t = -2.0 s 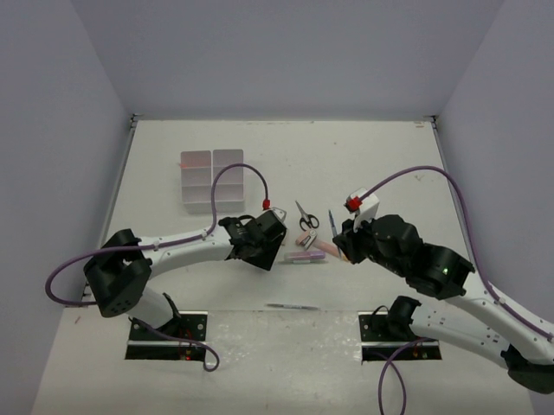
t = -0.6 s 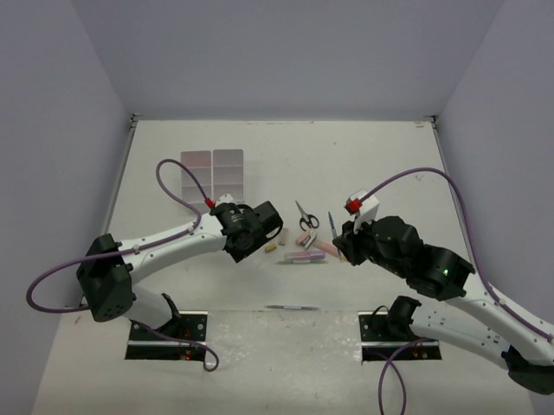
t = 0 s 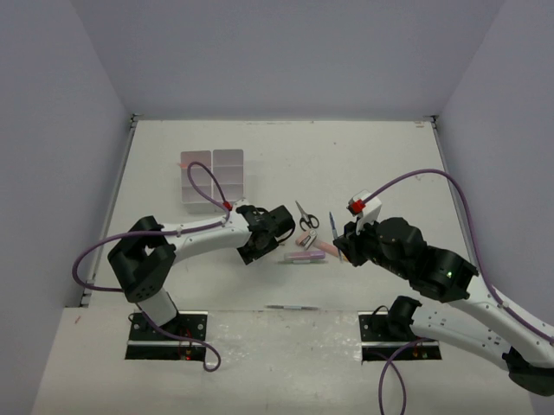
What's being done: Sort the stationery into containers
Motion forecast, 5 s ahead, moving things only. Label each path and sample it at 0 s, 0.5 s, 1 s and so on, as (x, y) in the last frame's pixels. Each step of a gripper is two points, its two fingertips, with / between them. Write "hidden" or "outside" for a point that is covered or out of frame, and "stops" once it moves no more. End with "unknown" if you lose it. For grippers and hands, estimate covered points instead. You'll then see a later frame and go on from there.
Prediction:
robot's left gripper: (250, 257)/(265, 248) (249, 262)/(263, 254) (251, 267)/(263, 259) (251, 266)/(263, 259) (251, 266)/(264, 258) (251, 267)/(266, 256) (252, 269)/(265, 256) (252, 269)/(262, 258) (255, 266)/(262, 258) (252, 261)/(259, 256) (254, 256)/(263, 256)

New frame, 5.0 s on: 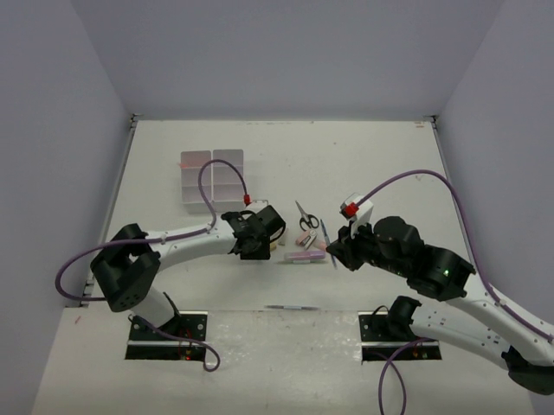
blue pen: (328, 244) (329, 244) (330, 244) (330, 244) (331, 244) (332, 244) (332, 244) (331, 245) (331, 245) (325, 249) (305, 261)
robot's left gripper: (254, 256)/(263, 256) (264, 266)/(272, 271) (263, 273)/(271, 280) (255, 265)/(274, 282) (244, 253)/(275, 258) (245, 287)/(272, 271) (256, 281)/(275, 265) (256, 281)/(272, 267) (262, 279)/(269, 272) (266, 276)/(266, 276) (265, 230)/(265, 230)
robot's right gripper: (328, 247)/(330, 245) (329, 247)/(330, 245) (329, 247)/(330, 245) (329, 247)/(331, 245) (329, 246)/(331, 245) (331, 246)/(332, 244) (332, 247)/(333, 246) (330, 248)/(332, 246) (330, 248)/(332, 246) (330, 248)/(332, 246) (302, 267)/(303, 265)

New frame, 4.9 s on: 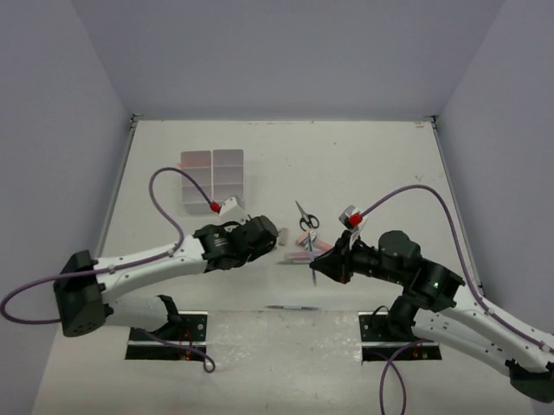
blue pen: (312, 259) (280, 269) (276, 270) (278, 266) (278, 265) (278, 262) (281, 261) (285, 260) (287, 257) (287, 255) (287, 251)
clear pen cap: hidden (261, 215) (265, 219) (269, 223) (271, 226) (273, 227) (277, 230) (280, 233) (280, 232) (278, 229) (277, 225)
robot's left gripper: (265, 242)/(265, 242) (262, 214)/(262, 214) (267, 218)/(267, 218) (270, 222)/(270, 222) (271, 225)/(271, 225) (272, 226)/(272, 226) (278, 231)/(278, 231) (282, 232)/(282, 232) (283, 231)/(283, 231) (285, 224)/(289, 227) (286, 226)/(289, 230)
robot's right gripper: (310, 263)/(311, 261) (278, 273)/(278, 271) (274, 273)/(274, 271) (276, 270)/(277, 269) (276, 270)/(277, 268) (275, 266)/(276, 264) (279, 265)/(280, 264) (282, 264)/(283, 262) (288, 261)/(288, 259) (286, 259)/(287, 257) (285, 256)/(286, 254)

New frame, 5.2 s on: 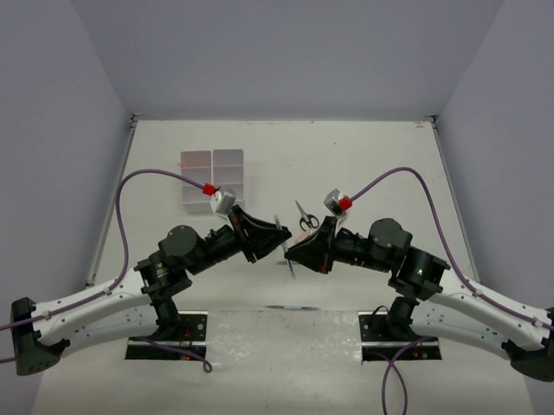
robot's left gripper: (288, 228)/(290, 231) (288, 232)/(289, 232) (287, 232)/(288, 232) (281, 218)/(293, 239) (273, 203)/(287, 217) (288, 213)/(288, 213) (289, 209)/(289, 210) (280, 210)/(280, 210) (284, 214)/(284, 215) (288, 223)/(294, 229) (270, 207)/(292, 225)
robot's right gripper: (285, 253)/(286, 251) (279, 255)/(282, 247) (271, 258)/(271, 257) (274, 255)/(274, 254) (270, 257)/(271, 256) (272, 259)/(272, 257) (275, 251)/(276, 250) (273, 248)/(273, 246) (274, 246)/(275, 245) (271, 253)/(272, 252) (274, 247)/(274, 245)

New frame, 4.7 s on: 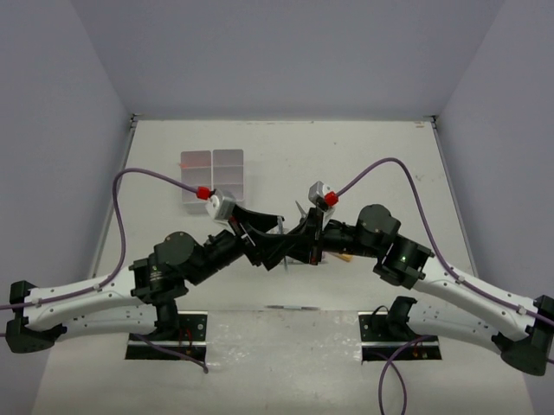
blue pen: (283, 245) (287, 245) (287, 246) (290, 248) hidden hidden hidden hidden (190, 165) stops
clear pen cap: (280, 223) (287, 223) (285, 224) (293, 226) hidden hidden hidden hidden hidden hidden hidden
robot's left gripper: (284, 217)/(300, 235) (270, 206)/(280, 213) (285, 215)/(299, 227) (300, 227)/(302, 229) (239, 161)/(242, 161) (153, 127)/(155, 126) (154, 130)/(156, 129) (163, 145)/(174, 133) (152, 146)/(172, 122) (165, 199)/(193, 188) (170, 203)/(200, 196)
robot's right gripper: (272, 246)/(273, 244) (276, 247)/(277, 245) (277, 248)/(277, 247) (279, 250)/(280, 249) (299, 250)/(318, 230) (320, 258)/(338, 237) (316, 261)/(333, 239) (314, 262)/(332, 240) (295, 256)/(315, 237) (299, 262)/(306, 253) (289, 296)/(294, 285)

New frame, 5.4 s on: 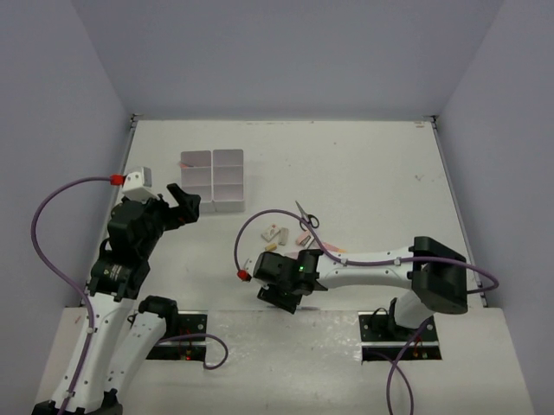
grey pen: (292, 307) (293, 307) (293, 303) (290, 284) (298, 252) (272, 255) (263, 254) (254, 252) (248, 232) (219, 179) (173, 152)
robot's left gripper: (168, 202)/(198, 196) (171, 202)/(200, 196) (171, 203)/(200, 198) (189, 199)/(215, 206) (226, 211)/(229, 232) (236, 209)/(235, 229) (248, 214)/(247, 235) (250, 216)/(250, 224) (251, 210)/(251, 211) (207, 158)/(207, 158) (148, 132)/(149, 131)
robot's right gripper: (285, 308)/(290, 295) (287, 308)/(291, 298) (287, 304)/(289, 300) (282, 284)/(283, 282) (294, 249)/(295, 247) (269, 252)/(270, 249) (260, 250)/(261, 248) (249, 246)/(250, 244) (248, 236)/(255, 228) (327, 222)/(354, 213) (334, 240)/(358, 230)

